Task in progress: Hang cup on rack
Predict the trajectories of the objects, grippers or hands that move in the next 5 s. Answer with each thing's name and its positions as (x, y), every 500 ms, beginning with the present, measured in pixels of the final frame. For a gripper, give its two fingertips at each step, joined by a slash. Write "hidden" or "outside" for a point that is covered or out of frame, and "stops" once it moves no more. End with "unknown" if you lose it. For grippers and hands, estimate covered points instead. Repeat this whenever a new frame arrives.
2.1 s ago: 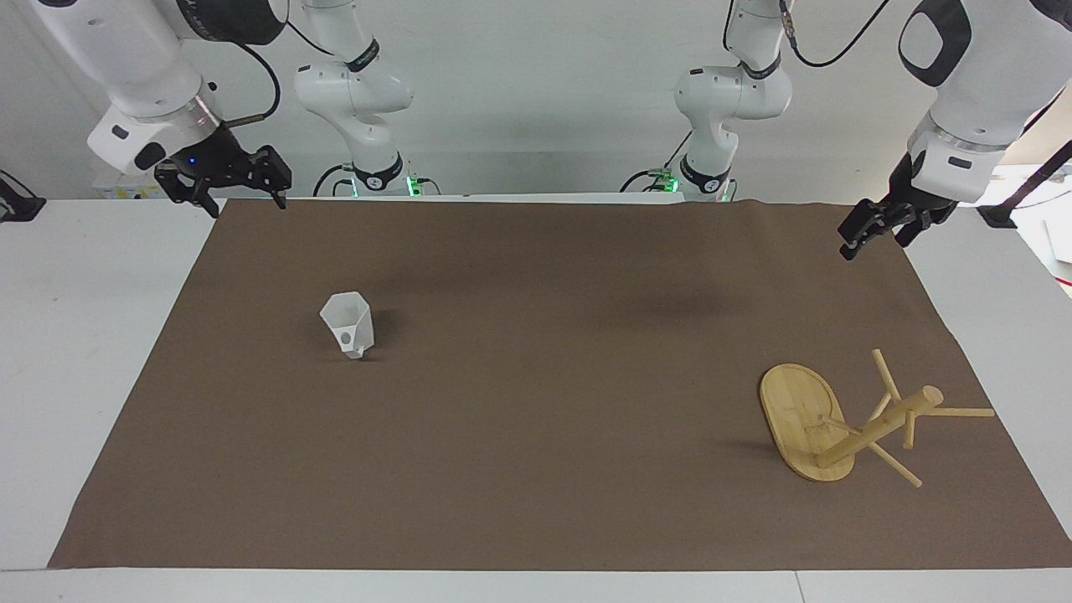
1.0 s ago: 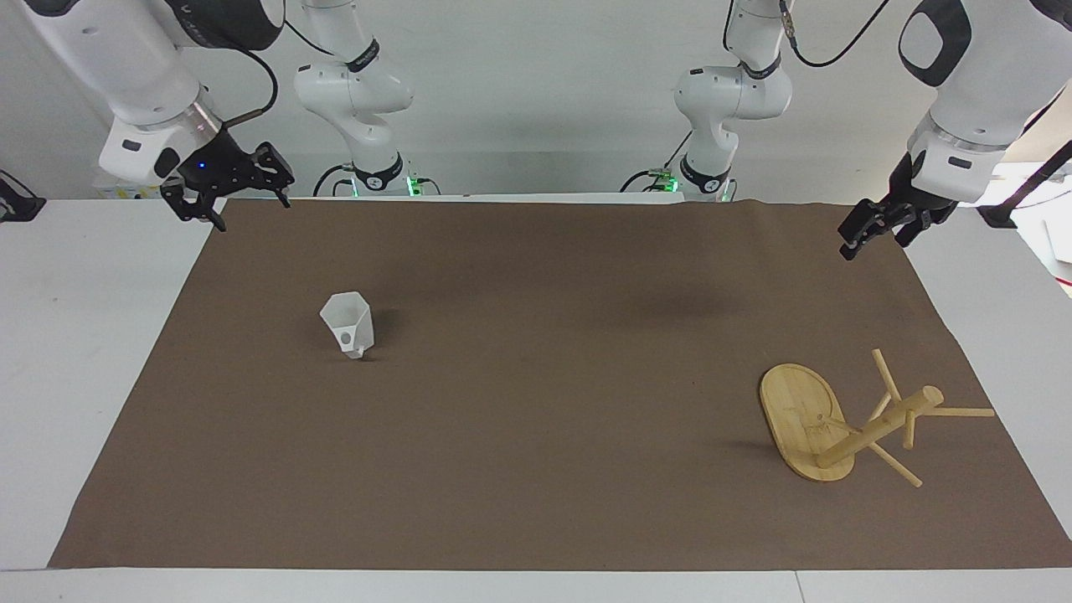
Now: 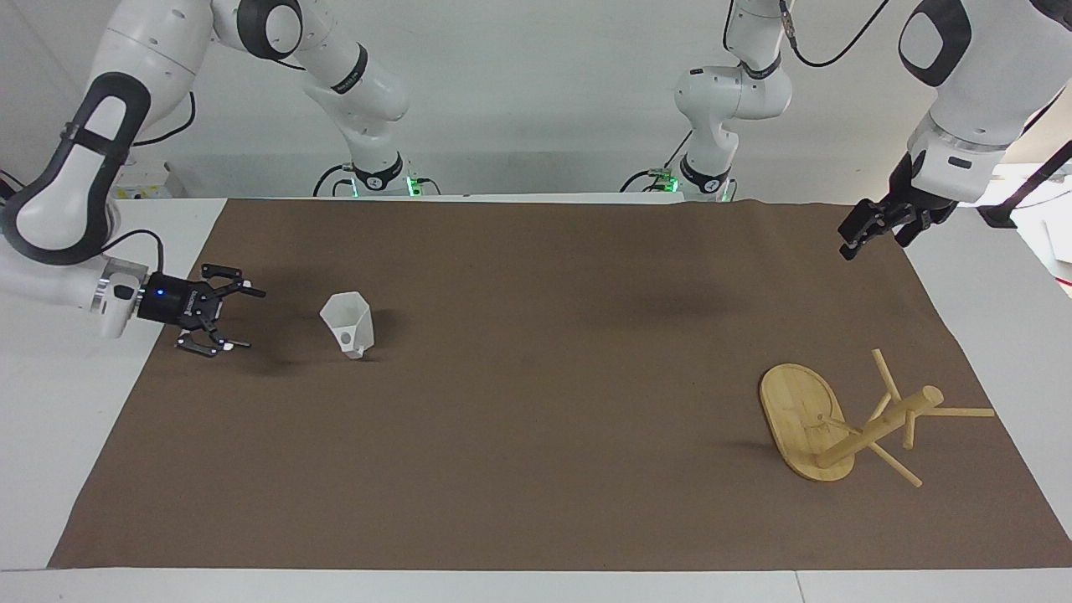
white faceted cup: (348, 323) (348, 323) (348, 323) (348, 323) (349, 323) (356, 321) (402, 324) (508, 327) (544, 325) stops
robot's left gripper: (851, 254)/(903, 241) (851, 254)/(903, 241) (851, 254)/(903, 241) (851, 254)/(903, 241) (851, 254)/(903, 241) (850, 254)/(902, 241) (850, 257)/(902, 245) (721, 285)/(770, 270) (608, 313)/(656, 295) (572, 318)/(617, 297) (557, 328)/(591, 309)
robot's right gripper: (252, 345)/(266, 298) (310, 350)/(317, 309) (337, 354)/(341, 315) (348, 348)/(351, 311) (360, 345)/(360, 309) (371, 340)/(370, 310) (422, 346)/(419, 313) (522, 353)/(519, 317) (557, 352)/(555, 316) stops

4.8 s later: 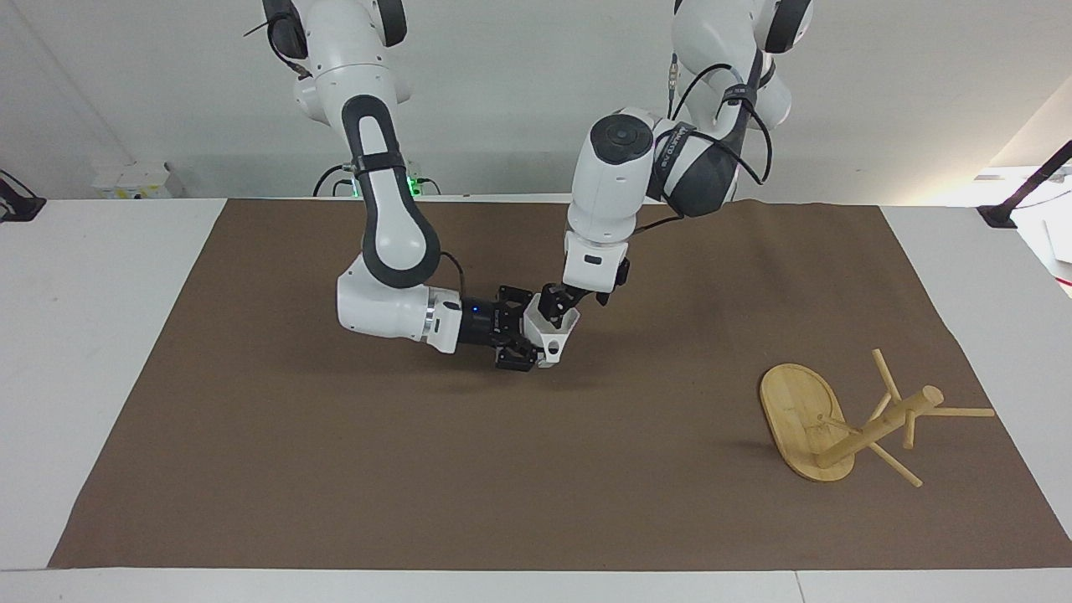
white faceted cup: (549, 327) (549, 327) (550, 328) (607, 358) (682, 415) (727, 410) (781, 411) (808, 412) (824, 442) stops
robot's left gripper: (558, 326)/(599, 305) (565, 327)/(577, 320) (567, 324)/(570, 323) (625, 348)/(627, 346) (697, 407)/(699, 405) (747, 403)/(749, 402) (798, 400)/(800, 400) (818, 400)/(820, 399) (833, 398)/(841, 390) (826, 343)/(857, 323) (852, 280)/(896, 266)
robot's right gripper: (559, 352)/(557, 317) (559, 352)/(557, 317) (560, 352)/(558, 316) (467, 377)/(468, 332) (304, 381)/(316, 335) (242, 316)/(285, 277) (214, 245)/(273, 233) (202, 200)/(264, 197) (209, 208)/(269, 206) stops

